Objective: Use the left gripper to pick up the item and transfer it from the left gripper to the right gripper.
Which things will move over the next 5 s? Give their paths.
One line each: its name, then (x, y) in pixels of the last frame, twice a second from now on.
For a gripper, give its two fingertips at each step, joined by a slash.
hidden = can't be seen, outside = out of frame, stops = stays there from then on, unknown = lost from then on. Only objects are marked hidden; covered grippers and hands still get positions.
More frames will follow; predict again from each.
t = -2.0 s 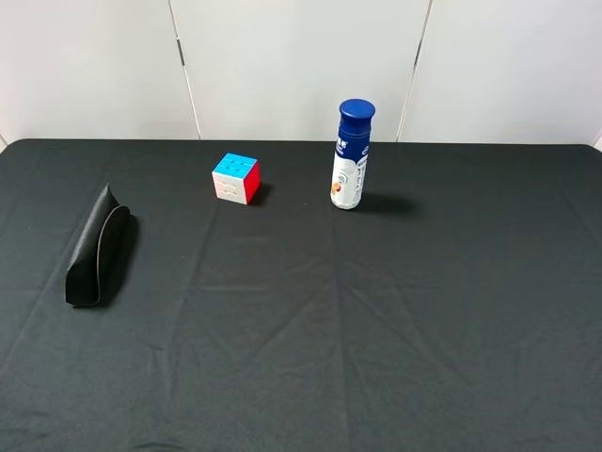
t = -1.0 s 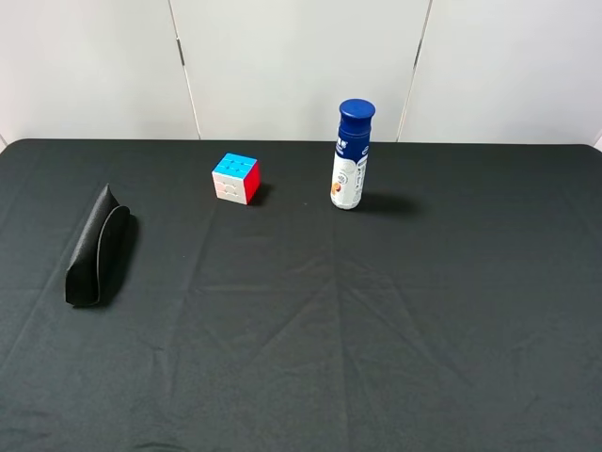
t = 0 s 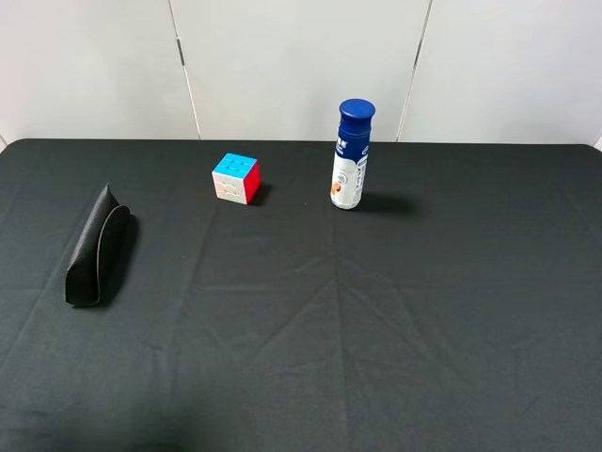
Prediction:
black leather glasses case: (96, 248) (96, 248) (96, 248) (96, 248) (95, 249) (92, 246) (75, 216) (53, 198) (100, 202) (172, 208) (226, 206)
left gripper: outside (0, 261)/(58, 249) (19, 270)/(94, 258) (44, 276)/(113, 264) (64, 281)/(115, 269) (71, 272)/(99, 266) (53, 237)/(80, 235) (23, 216)/(51, 220) (75, 216)/(89, 228) (143, 223)/(146, 239) (184, 225)/(184, 244)

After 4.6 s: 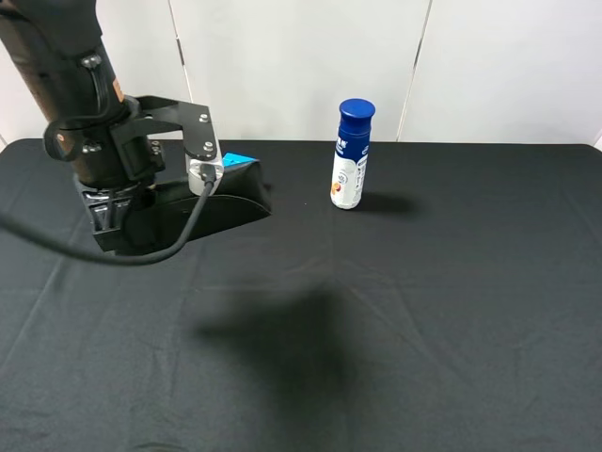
black leather glasses case: (193, 207) (239, 206) (269, 203) (274, 199) (276, 197) (278, 195) (282, 190) (288, 184) (294, 178) (297, 175) (292, 171)
left gripper: (161, 226)/(162, 244) (193, 224)/(192, 244) (216, 222)/(214, 243) (221, 218)/(219, 240) (223, 216)/(221, 237) (225, 213)/(223, 235) (230, 210)/(229, 232) (240, 206)/(238, 227) (249, 201)/(247, 223) (255, 197)/(253, 219) (274, 167)/(269, 217)
right gripper: outside outside outside outside outside outside (330, 217)/(371, 135) (305, 216)/(343, 141) (280, 214)/(316, 148) (279, 202)/(299, 165) (282, 190)/(293, 169)

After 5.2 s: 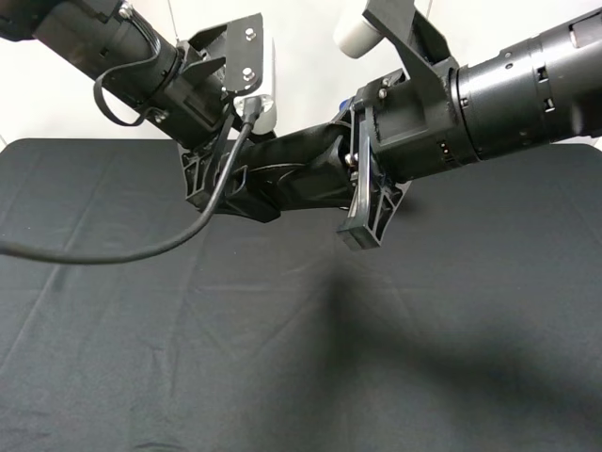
black leather glasses case: (290, 169) (288, 169) (287, 170) (288, 174) (288, 175) (288, 175) (289, 174) (291, 174) (314, 170) (367, 171) (460, 168)
left gripper: (282, 153)/(277, 217) (271, 134)/(273, 218) (189, 47)/(209, 148) (59, 137)/(75, 219) outside outside outside outside outside outside outside
right gripper: (280, 187)/(292, 167) (280, 189)/(292, 168) (280, 189)/(292, 169) (280, 191)/(291, 170) (279, 191)/(291, 170) (279, 191)/(291, 170) (279, 190)/(291, 169) (281, 189)/(293, 169) (301, 182)/(314, 165) (349, 181)/(364, 167) (442, 178)/(455, 164)

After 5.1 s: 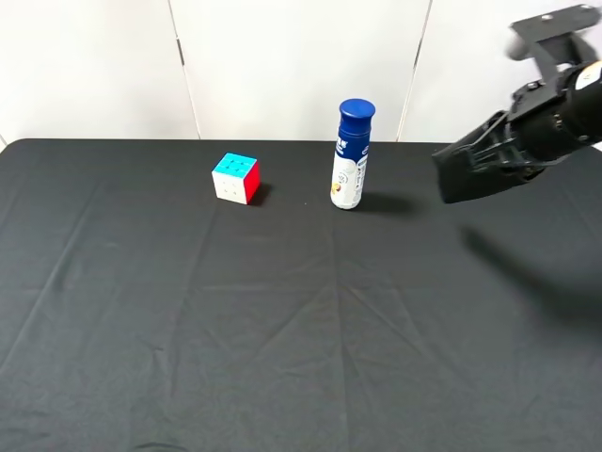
black leather glasses case: (485, 167) (496, 186) (499, 195) (469, 175) (448, 193) (424, 264) (412, 300) stops
right gripper: (468, 176)/(481, 162) (476, 193)/(487, 179) (478, 200)/(488, 186) (448, 177)/(461, 165) (427, 174)/(447, 165) (416, 174)/(441, 156) (410, 173)/(438, 151) outside outside outside outside

